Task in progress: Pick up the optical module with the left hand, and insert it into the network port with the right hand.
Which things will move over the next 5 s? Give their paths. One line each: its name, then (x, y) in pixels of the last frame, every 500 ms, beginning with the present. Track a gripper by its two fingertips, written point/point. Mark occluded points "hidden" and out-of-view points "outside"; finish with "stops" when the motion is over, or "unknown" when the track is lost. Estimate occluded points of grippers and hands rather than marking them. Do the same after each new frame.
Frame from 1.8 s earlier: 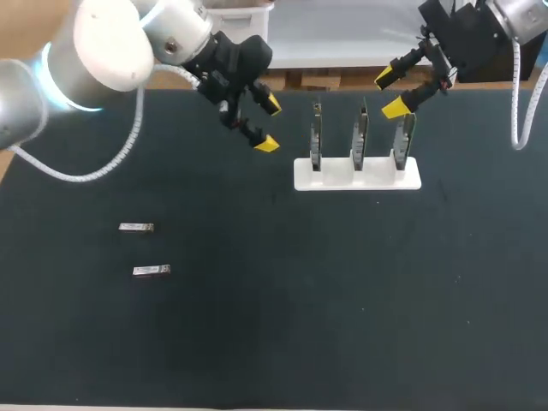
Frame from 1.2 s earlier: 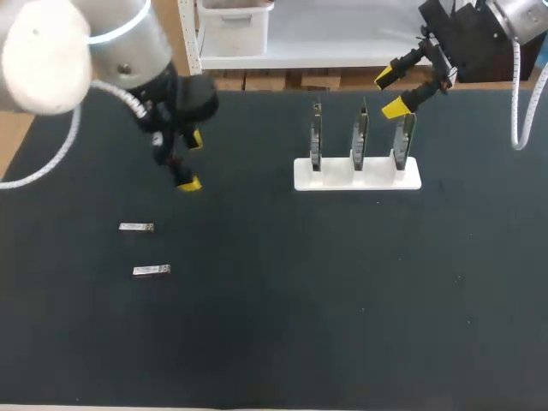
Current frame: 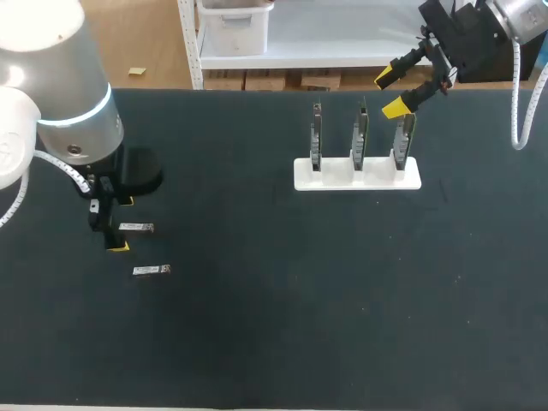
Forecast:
small silver optical module: (136, 227) (136, 227) (136, 227) (137, 228) (140, 226) (153, 219) (198, 144) (242, 70) (285, 58) (327, 62) (362, 66)
robot's left gripper: (126, 206)/(122, 248) (127, 211)/(120, 252) (129, 212)/(123, 252) (129, 217)/(122, 255) (127, 230)/(125, 239) (142, 221)/(141, 227) (168, 147)/(170, 152) (237, 68)/(238, 74) (292, 49)/(294, 54) (333, 59)/(335, 64) (365, 73)/(366, 78)

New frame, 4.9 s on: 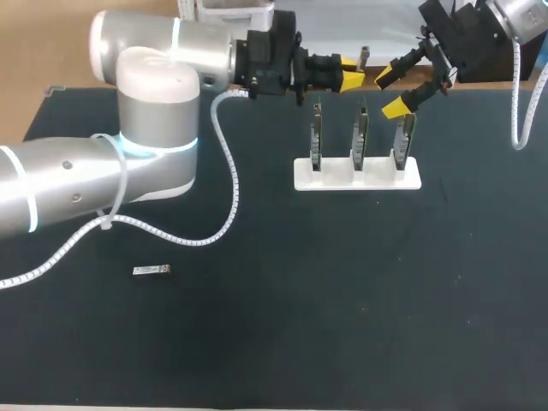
small silver optical module: (361, 65) (367, 68) (370, 73) (369, 77) (369, 81) stops
robot's left gripper: (361, 73)/(362, 78) (370, 77)/(371, 82) (370, 83)/(371, 87) (369, 87)/(369, 92) (371, 93)/(372, 97) stops
robot's right gripper: (386, 114)/(379, 87) (386, 114)/(379, 87) (386, 114)/(379, 87) (386, 114)/(379, 87) (386, 114)/(379, 87) (386, 114)/(379, 87) (386, 114)/(379, 87) (389, 91)/(383, 62) (387, 87)/(379, 57) (379, 90)/(372, 62) (374, 92)/(366, 63)

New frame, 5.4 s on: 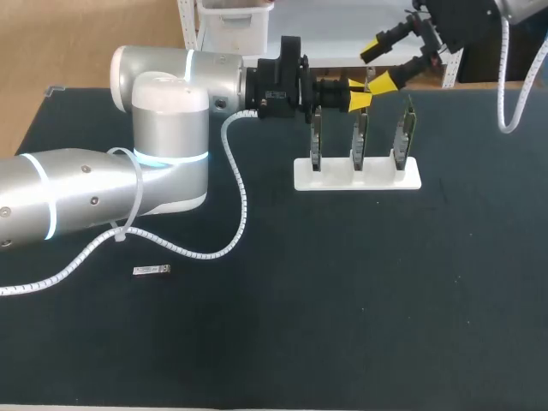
robot's left gripper: (369, 94)/(369, 98) (369, 94)/(369, 98) (369, 94)/(369, 98) (369, 94)/(369, 98) (369, 94)/(369, 98) (369, 94)/(369, 98) (369, 95)/(370, 99) (367, 86)/(371, 107) (356, 86)/(363, 117) (354, 91)/(357, 126) (350, 96)/(354, 129)
robot's right gripper: (370, 89)/(363, 61) (368, 89)/(360, 61) (368, 90)/(361, 62) (369, 92)/(362, 64) (369, 94)/(362, 65) (367, 85)/(364, 71) (367, 81)/(366, 77) stops

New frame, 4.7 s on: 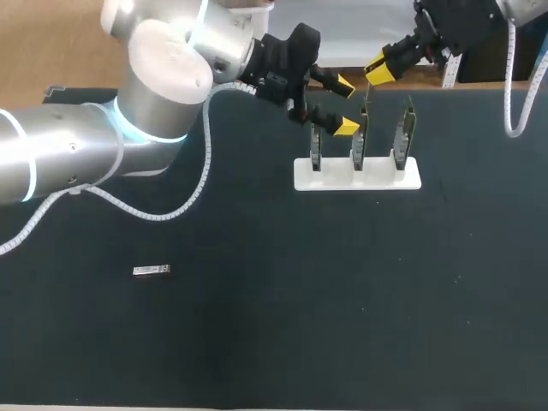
small silver optical module: (370, 85) (370, 85) (370, 85) (370, 85) (370, 85) (370, 85) (368, 88) (364, 90) (363, 91) stops
robot's right gripper: (370, 80)/(369, 75) (370, 80)/(369, 76) (370, 80)/(369, 76) (370, 80)/(369, 76) (370, 80)/(369, 75) (370, 81)/(369, 76) (367, 82)/(366, 77) (365, 86)/(364, 81) (363, 87)/(362, 83) stops

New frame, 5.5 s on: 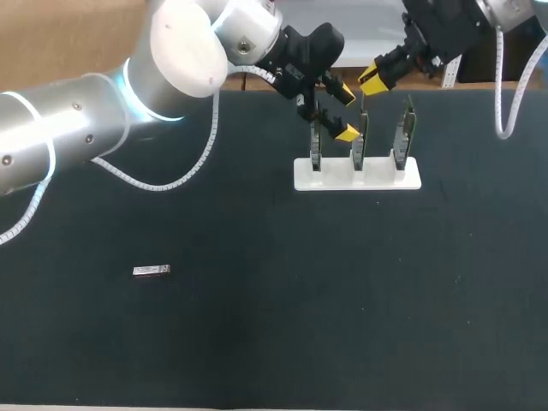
small silver optical module: (364, 94) (364, 98) (364, 102) (364, 104) (364, 104) (364, 105) (364, 106) (364, 110) (363, 115) stops
robot's right gripper: (364, 90)/(362, 86) (363, 95)/(362, 90) (363, 99)/(361, 91) (368, 100)/(362, 73) (367, 83)/(364, 71) (364, 83)/(364, 83) (365, 89)/(365, 89) (363, 99)/(363, 98) (364, 102)/(364, 102) (364, 104)/(364, 104) (371, 88)/(371, 88)

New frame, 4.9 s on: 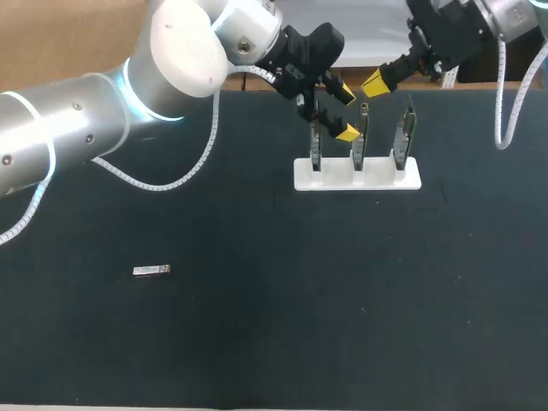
robot's left gripper: (351, 103)/(354, 136) (351, 103)/(354, 136) (351, 103)/(354, 136) (351, 103)/(354, 136) (351, 103)/(354, 136) (351, 103)/(354, 136) (351, 102)/(354, 136) (342, 85)/(343, 120) (297, 81)/(294, 119) (233, 127)/(231, 166) (178, 172)/(179, 212)
robot's right gripper: (367, 91)/(367, 91) (405, 84)/(405, 83) (436, 91)/(436, 91) (438, 94)/(438, 94) (434, 96)/(434, 96) (435, 102)/(429, 89) (439, 110)/(426, 82) stops

